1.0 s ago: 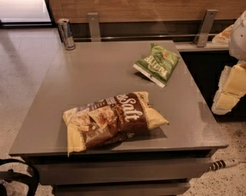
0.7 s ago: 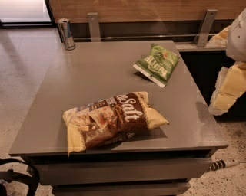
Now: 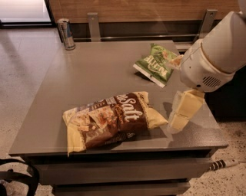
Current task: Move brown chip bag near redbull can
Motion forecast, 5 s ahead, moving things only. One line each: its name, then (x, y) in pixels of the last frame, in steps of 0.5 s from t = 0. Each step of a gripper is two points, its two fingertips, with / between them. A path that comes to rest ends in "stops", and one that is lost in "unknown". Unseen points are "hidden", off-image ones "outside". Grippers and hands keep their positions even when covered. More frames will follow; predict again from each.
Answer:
brown chip bag: (111, 121) (111, 121) (111, 121) (106, 122) (104, 121) (107, 114) (110, 107) (115, 93) (123, 66) (131, 48) (141, 33)
robot gripper with yellow fingers: (172, 131)/(168, 65) (147, 140)/(144, 77) (128, 145)/(126, 88) (122, 143)/(121, 98) (120, 139)/(121, 104) (122, 129)/(123, 100) (124, 119)/(125, 96) (127, 104)/(129, 85) (133, 78)/(135, 62) (141, 59)/(142, 44) (150, 44)/(150, 31)

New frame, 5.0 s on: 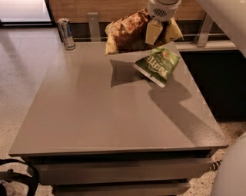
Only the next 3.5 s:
brown chip bag: (141, 33) (140, 29) (135, 32) (124, 34) (114, 36) (112, 37) (110, 39) (109, 39)
robot gripper with yellow fingers: (150, 44)/(150, 31) (149, 39)/(149, 28) (143, 41)/(143, 29) (133, 42)/(134, 32) (124, 44)/(125, 33) (122, 45)/(122, 34) (120, 46)/(120, 35) (118, 46)/(119, 36)

